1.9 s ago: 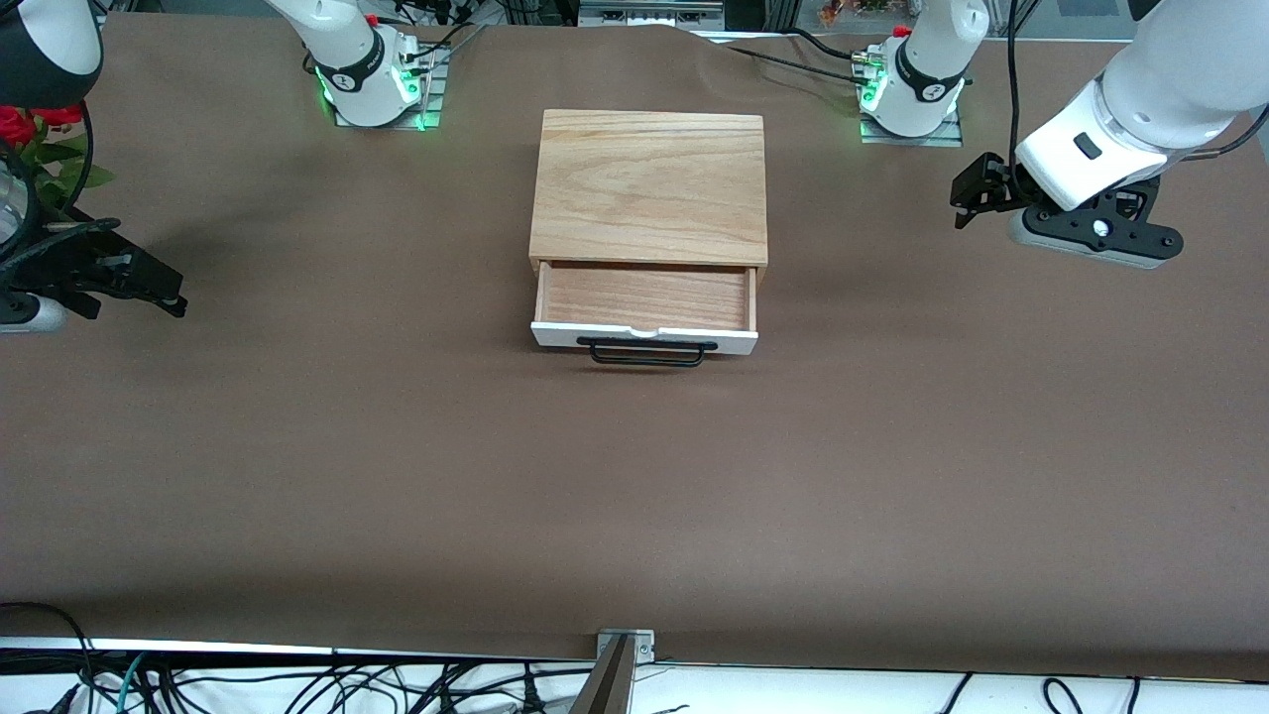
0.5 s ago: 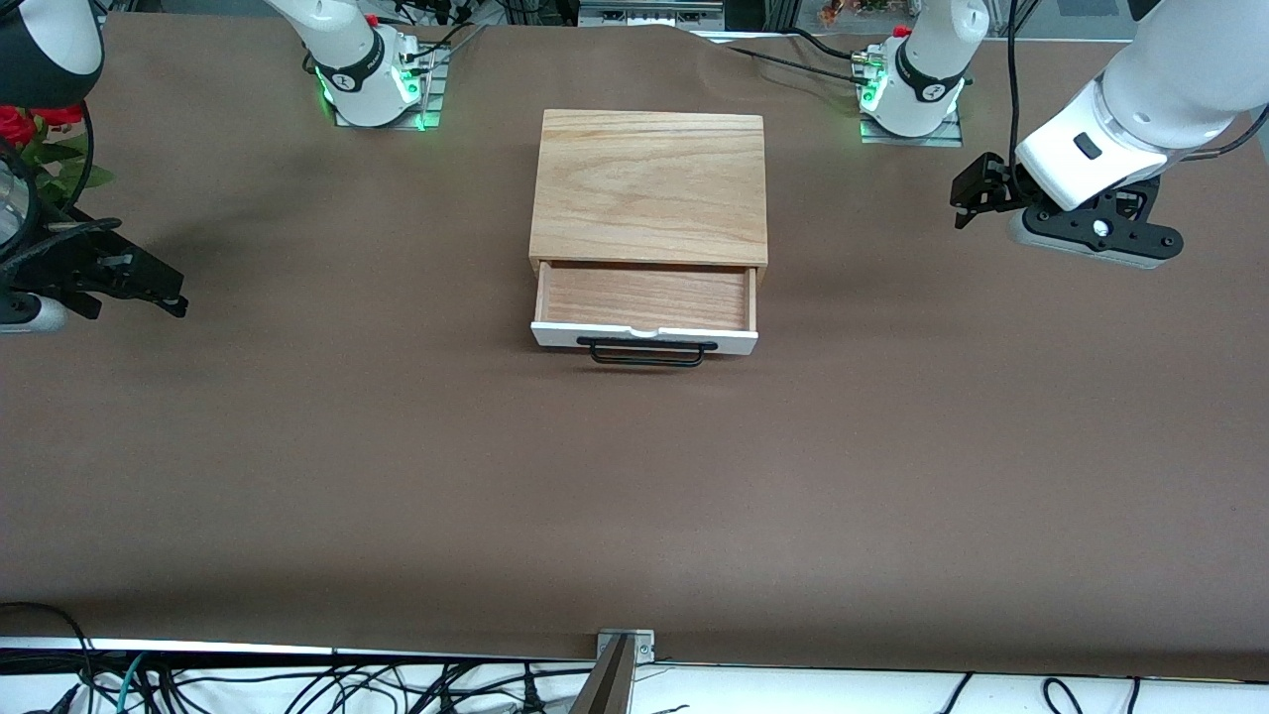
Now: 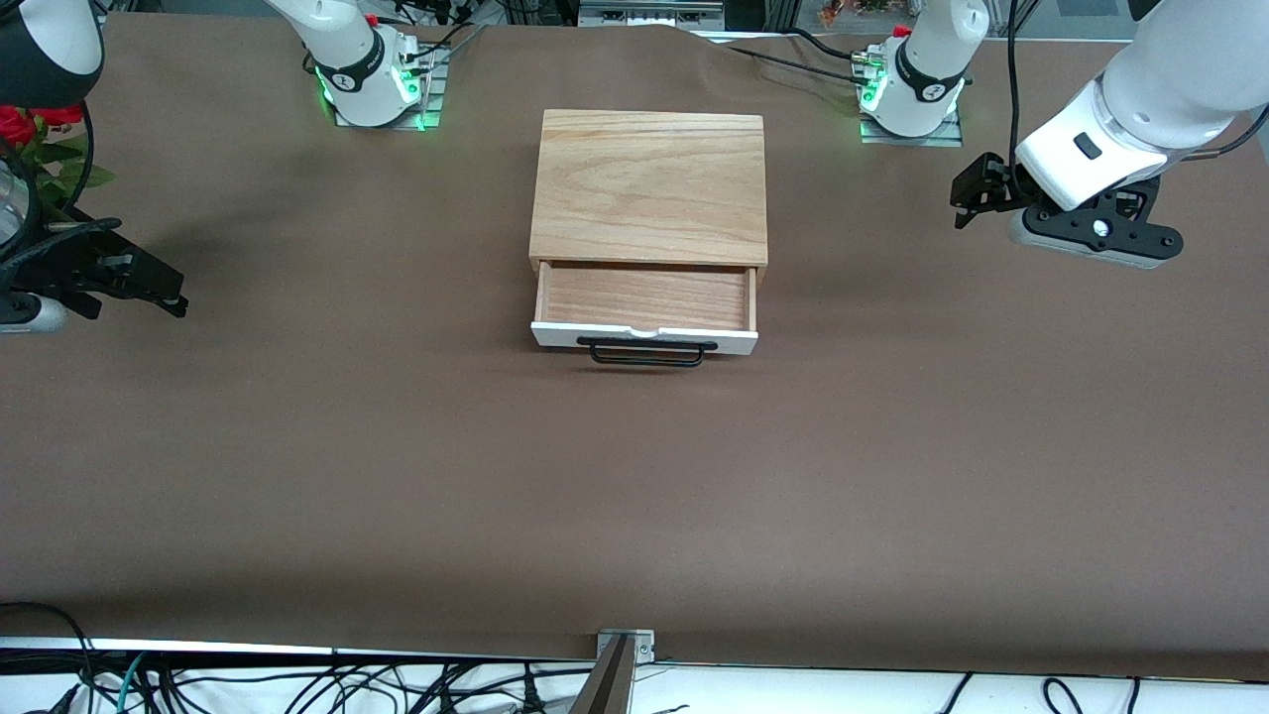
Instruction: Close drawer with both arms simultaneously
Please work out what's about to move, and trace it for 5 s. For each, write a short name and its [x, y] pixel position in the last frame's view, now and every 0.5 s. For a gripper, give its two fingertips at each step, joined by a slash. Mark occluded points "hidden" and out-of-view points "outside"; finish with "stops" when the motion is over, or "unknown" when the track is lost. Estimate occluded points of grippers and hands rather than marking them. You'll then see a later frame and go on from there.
robot's left gripper: [959, 221]/[1040, 238] [959, 221]/[1040, 238] [959, 221]/[1040, 238] [960, 221]/[1040, 238] [960, 221]/[1041, 238] [961, 221]/[1041, 238] [961, 222]/[1041, 238] [960, 222]/[1041, 238] [931, 228]/[1006, 248] [872, 278]/[938, 299] [771, 348]/[825, 366]
robot's right gripper: [102, 313]/[181, 312] [102, 313]/[181, 312] [102, 313]/[181, 312] [102, 313]/[181, 312] [102, 313]/[181, 312] [102, 313]/[181, 312] [103, 314]/[182, 312] [113, 317]/[191, 315] [222, 358]/[297, 347] [355, 399]/[419, 382] [454, 405]/[511, 388]

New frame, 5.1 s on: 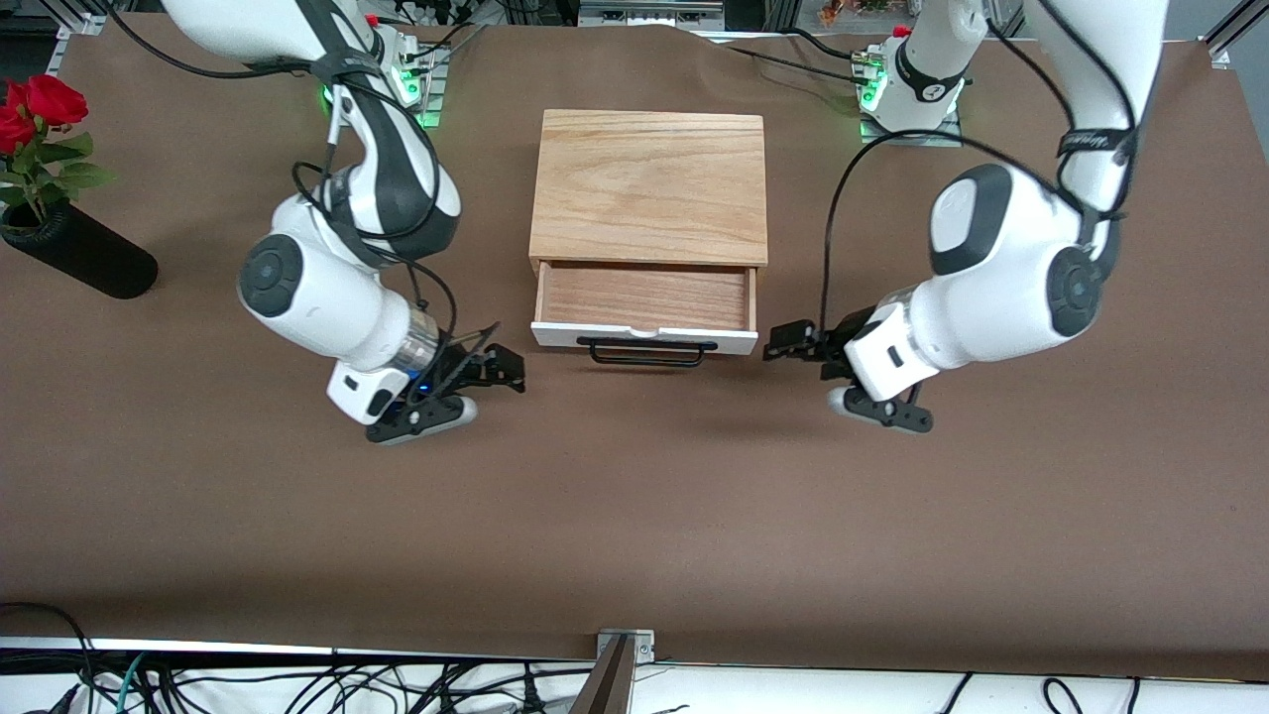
white-fronted wooden drawer: [646, 276] [646, 276] [646, 276] [646, 276] [646, 276] [646, 273] [648, 254] [648, 228] [648, 215] stops
robot's left gripper: [762, 355]/[815, 372] [707, 365]/[755, 379] [697, 359]/[744, 373] [697, 355]/[743, 368] [697, 349]/[743, 362] [697, 346]/[743, 358] [699, 329]/[745, 342] [703, 298]/[748, 312] [707, 280]/[752, 295] [708, 278]/[753, 293] [730, 299]/[775, 313]
robot's right gripper: [465, 404]/[521, 387] [523, 395]/[576, 378] [545, 380]/[597, 364] [558, 369]/[610, 353] [556, 362]/[608, 347] [556, 359]/[606, 345] [556, 342]/[607, 330] [561, 312]/[612, 301] [562, 290]/[613, 277] [572, 282]/[622, 270] [574, 285]/[625, 273]

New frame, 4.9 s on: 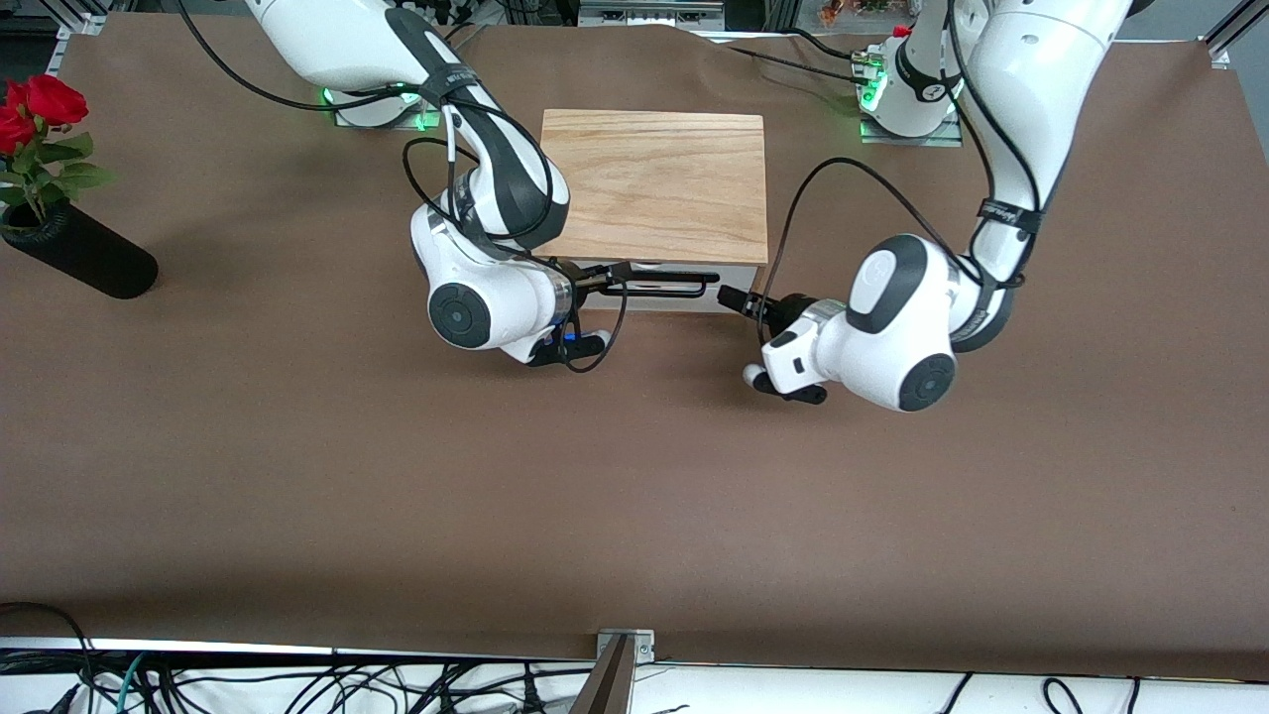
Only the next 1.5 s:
robot's left gripper: [721, 292]/[767, 307] [801, 316]/[853, 335] [892, 290]/[966, 314] [1018, 279]/[1102, 289]
robot's right gripper: [573, 283]/[624, 271] [534, 332]/[589, 318] [431, 402]/[495, 392] [280, 428]/[351, 430]

